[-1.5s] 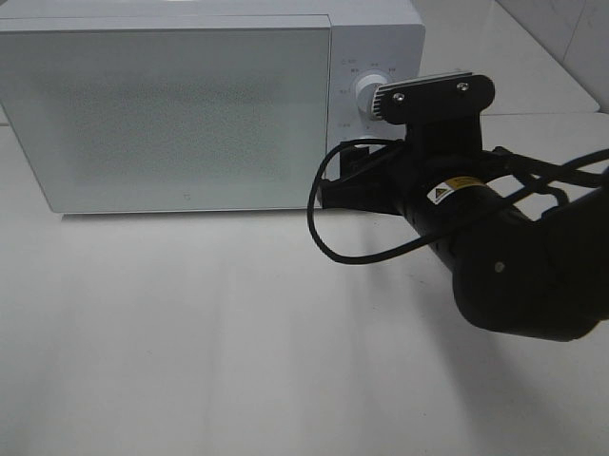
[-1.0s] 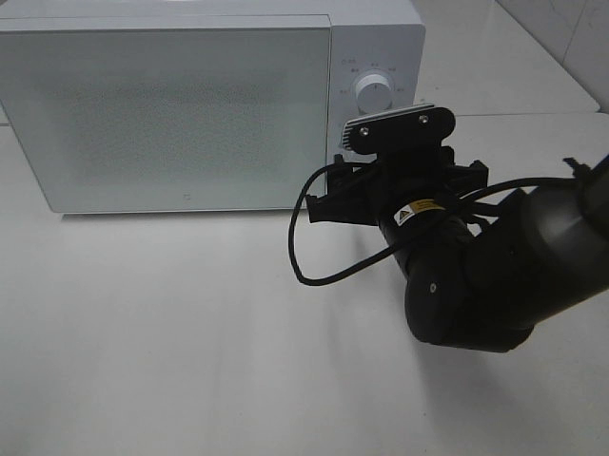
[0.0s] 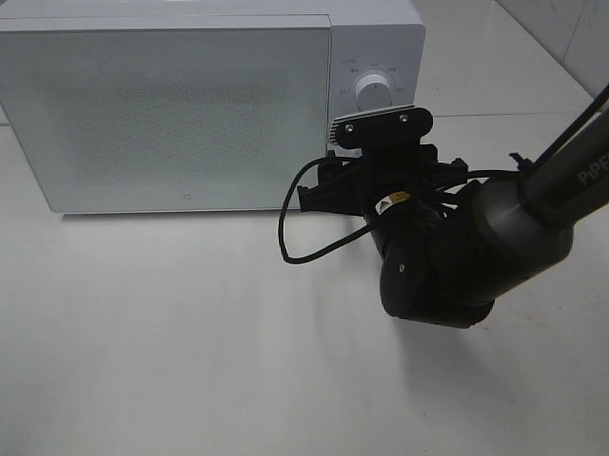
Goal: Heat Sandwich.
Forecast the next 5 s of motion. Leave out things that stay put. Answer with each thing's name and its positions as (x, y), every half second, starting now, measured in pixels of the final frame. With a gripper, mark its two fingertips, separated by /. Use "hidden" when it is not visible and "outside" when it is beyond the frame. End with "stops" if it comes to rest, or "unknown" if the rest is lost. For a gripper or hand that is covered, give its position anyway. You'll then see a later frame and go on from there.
black gripper: (343, 163)/(385, 160) (345, 161)/(384, 157) (348, 158)/(383, 155) (351, 155)/(382, 152) (354, 144)/(379, 162) (360, 140)/(373, 166) (360, 140)/(372, 167) (360, 140)/(373, 166) (350, 144)/(378, 168) (332, 148)/(369, 163) (330, 169)/(369, 173)

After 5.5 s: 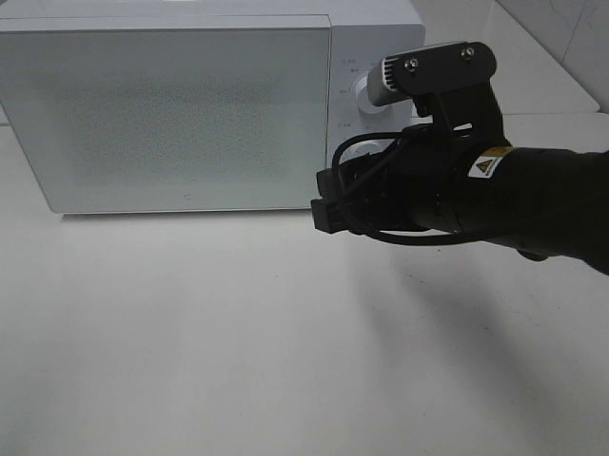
black gripper: (333, 194)/(377, 190) (462, 212)/(506, 210) (565, 227)/(607, 225) outside outside outside outside outside outside outside outside

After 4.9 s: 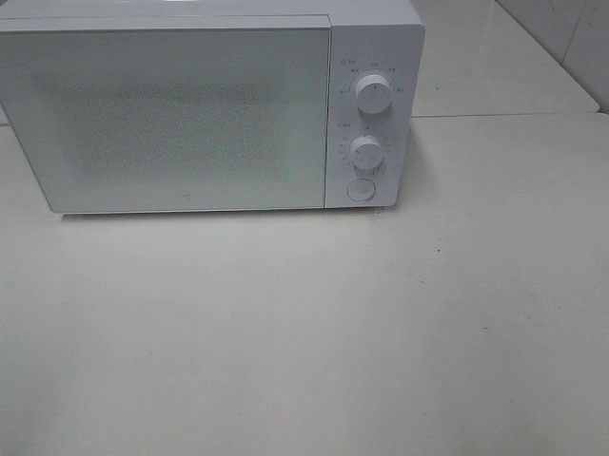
black gripper: outside outside outside (548, 144)/(555, 144) (473, 169)/(479, 169) (393, 201)/(398, 201) (363, 205)/(369, 205) (358, 198)/(363, 199) (359, 194)/(364, 196) stops

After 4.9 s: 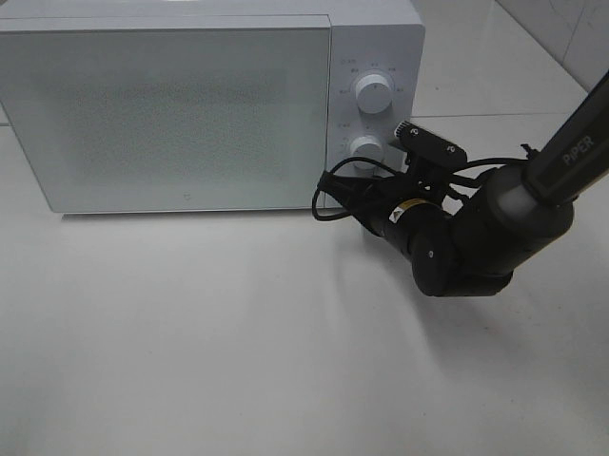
white microwave door: (171, 117) (171, 117) (170, 127) (158, 149) (103, 209) (64, 237) (51, 247) stops
black gripper: (360, 191)/(364, 193) (360, 192)/(364, 194) (361, 190)/(365, 193) (362, 188)/(365, 192) (361, 188)/(365, 192) (359, 190)/(364, 193) (367, 183)/(372, 185) (379, 175)/(385, 176) (399, 181)/(404, 182) (425, 194)/(435, 194) (451, 203)/(483, 204)

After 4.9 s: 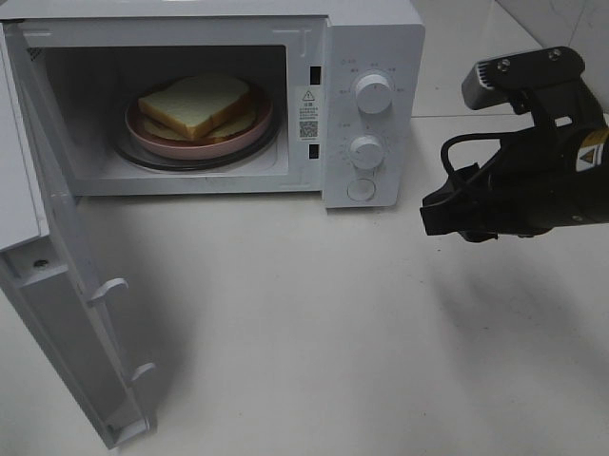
black gripper: (453, 206)/(481, 206) (444, 192)/(494, 197) (426, 180)/(494, 188) (364, 179)/(427, 184) (283, 181)/(323, 187) (242, 173)/(274, 180) (212, 163)/(236, 173) (213, 152)/(230, 168) (217, 143)/(227, 164) (216, 141)/(225, 164) (216, 142)/(221, 161)

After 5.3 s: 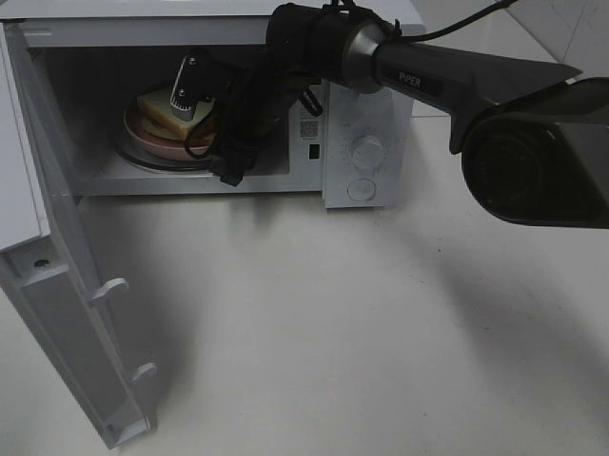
pink plate: (197, 122) (209, 120) (207, 119) (205, 119) (203, 121) (200, 134) (211, 154) (231, 191) (291, 220) (354, 247) (426, 242)
white bread sandwich: (194, 108) (211, 107) (208, 106) (206, 105) (203, 106) (202, 120) (215, 140) (235, 178) (290, 206) (350, 231) (421, 224)
black gripper: (218, 144)/(221, 157) (217, 149)/(219, 160) (213, 147)/(215, 158) (210, 145)/(211, 156) (207, 147)/(208, 158) (204, 163)/(205, 174) (217, 188)/(218, 200) (245, 234)/(246, 248) (313, 274)/(314, 289) (391, 307)/(391, 323) (461, 298)/(460, 314)

